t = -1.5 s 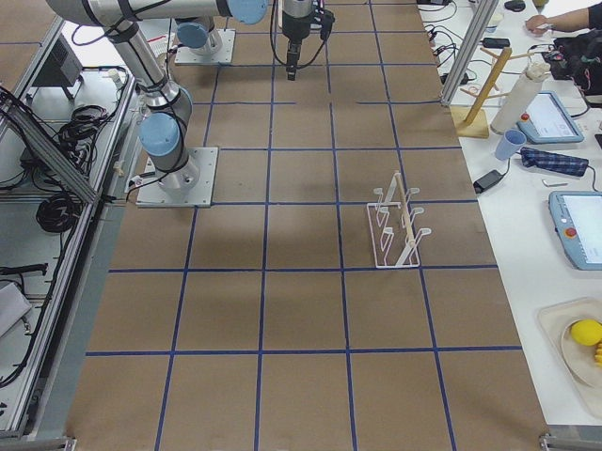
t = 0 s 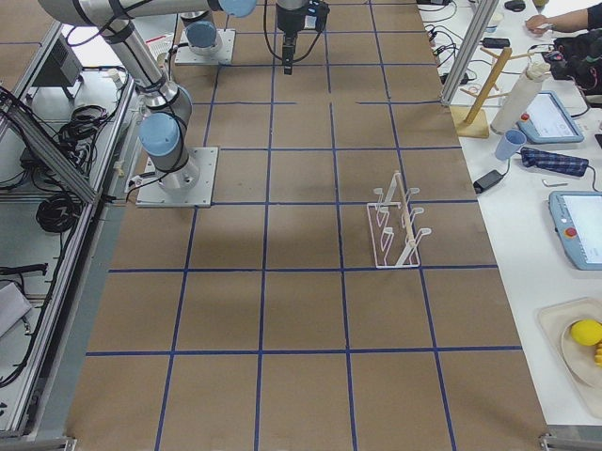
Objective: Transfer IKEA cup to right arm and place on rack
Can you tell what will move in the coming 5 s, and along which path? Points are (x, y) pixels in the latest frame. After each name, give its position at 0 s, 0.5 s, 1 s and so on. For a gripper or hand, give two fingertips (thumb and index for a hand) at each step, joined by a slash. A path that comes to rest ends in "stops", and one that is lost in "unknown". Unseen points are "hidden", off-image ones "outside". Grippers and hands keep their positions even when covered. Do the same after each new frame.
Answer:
robot's left gripper: outside outside outside outside outside outside outside outside/(288, 1) outside/(289, 3) (292, 1)/(291, 1) outside

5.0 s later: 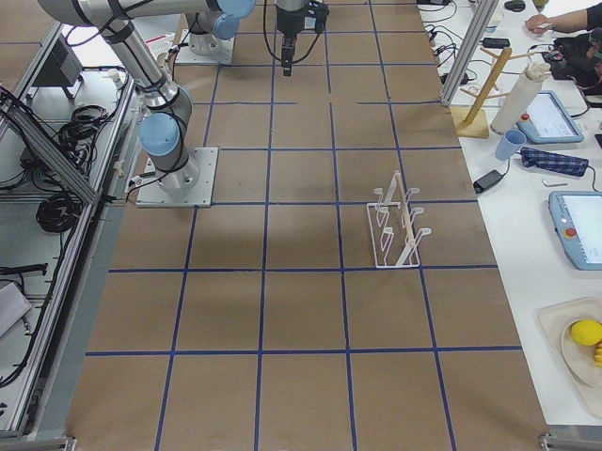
robot's right gripper: (291, 57)/(287, 76) (292, 56)/(288, 75) (291, 54)/(287, 73) (293, 46)/(289, 67) (301, 2)/(296, 31) outside/(308, 0) outside outside outside outside outside

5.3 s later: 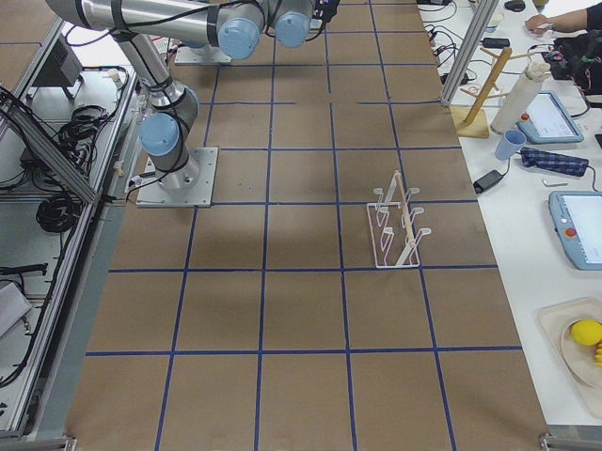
white cup: hidden hidden hidden hidden hidden hidden (317, 87) (336, 115) (356, 144) (366, 162) (374, 175)
human hand: (532, 30)/(525, 25) (532, 30)/(525, 25) (532, 30)/(525, 25) (532, 30)/(525, 25) (533, 30)/(525, 25) (533, 30)/(526, 25) (534, 29)/(527, 25) (537, 22)/(531, 23) (541, 14)/(535, 21) stops
robot's right gripper: outside outside outside outside (325, 2)/(318, 25) (313, 39)/(311, 61) (322, 72)/(326, 90) (342, 100)/(347, 116) (360, 130)/(365, 146) (372, 152)/(375, 169) (378, 162)/(381, 179)

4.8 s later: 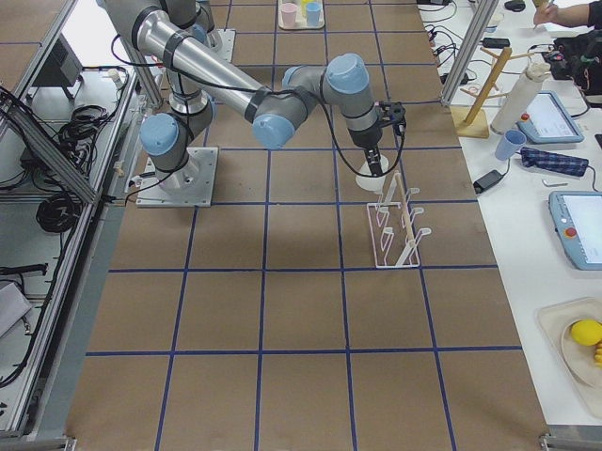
white cup: (373, 174) (376, 179) (380, 184) (381, 188) (379, 191) (376, 194) (374, 197) stops
human hand: (540, 14)/(534, 23) (551, 14)/(545, 22) (562, 13)/(556, 20) (570, 13)/(565, 19) (575, 13)/(569, 19) (578, 13)/(572, 19) (580, 13)/(575, 19) stops
robot's right gripper: (376, 160)/(379, 177) (380, 164)/(383, 181) (384, 170)/(387, 188) (384, 175)/(387, 192) (383, 178)/(385, 196) (381, 182)/(383, 199) (378, 185)/(379, 202) (377, 184)/(379, 204) (374, 177)/(376, 201) (335, 139)/(333, 163) (309, 94)/(306, 116)

